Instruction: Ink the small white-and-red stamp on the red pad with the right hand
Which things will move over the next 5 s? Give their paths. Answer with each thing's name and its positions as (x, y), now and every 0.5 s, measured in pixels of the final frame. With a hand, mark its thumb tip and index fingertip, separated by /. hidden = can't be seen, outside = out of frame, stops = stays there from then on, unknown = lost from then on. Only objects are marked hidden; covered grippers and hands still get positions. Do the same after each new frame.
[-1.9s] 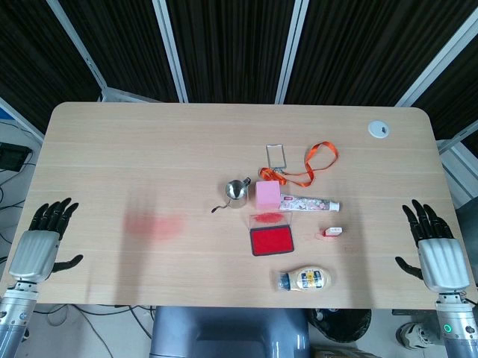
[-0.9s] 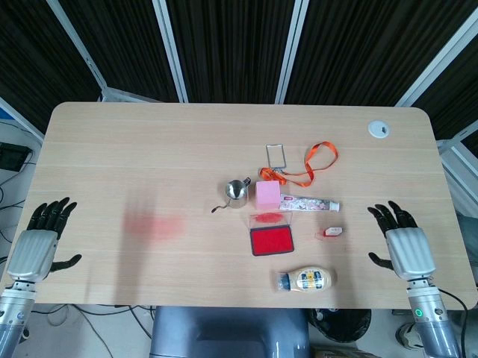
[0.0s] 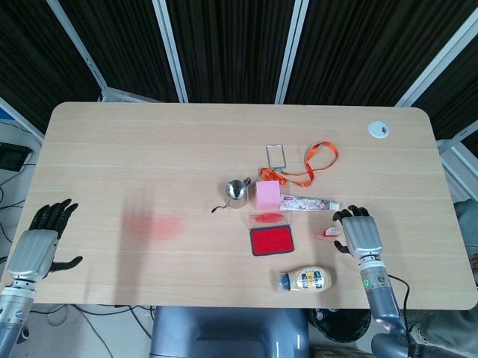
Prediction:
small white-and-red stamp: (332, 232) (332, 232) (332, 232) (332, 232) (333, 232) (332, 230) (323, 232) (303, 239) (284, 239) (275, 241) (273, 241)
right robot hand: (335, 242)/(334, 219) (333, 239)/(333, 222) (332, 237)/(332, 225) (332, 236)/(332, 226) (331, 235)/(332, 226) (330, 233)/(331, 225) (323, 235)/(322, 226) (301, 242)/(299, 233) (284, 243)/(281, 234) (275, 244)/(273, 235) (273, 245)/(270, 236)

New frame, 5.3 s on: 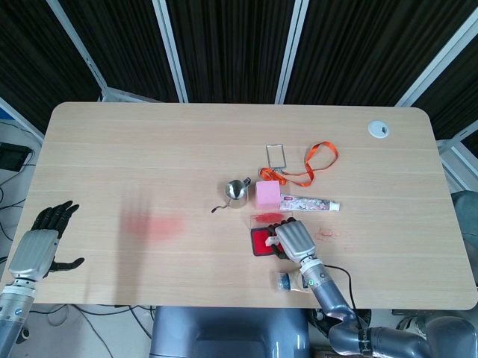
small white-and-red stamp: (273, 241) (273, 241) (273, 239) (274, 240) (274, 240) (284, 232) (309, 226) (325, 228) (327, 229) stops
right robot hand: (273, 245)/(270, 236) (273, 245)/(270, 236) (273, 242)/(271, 233) (274, 244)/(272, 235) (274, 243)/(272, 234) (284, 236)/(282, 227) (309, 230)/(308, 221) (325, 231)/(324, 222) (327, 232)/(327, 224) stops

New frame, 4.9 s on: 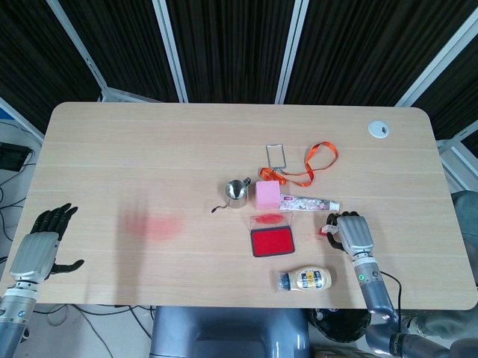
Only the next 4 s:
right robot hand: (329, 233)/(329, 225) (329, 233)/(329, 225) (330, 234)/(330, 225) (330, 234)/(330, 226) (330, 235)/(331, 227) (331, 238)/(331, 225) (331, 246)/(329, 206) (341, 241)/(336, 193) (379, 261)/(378, 210)

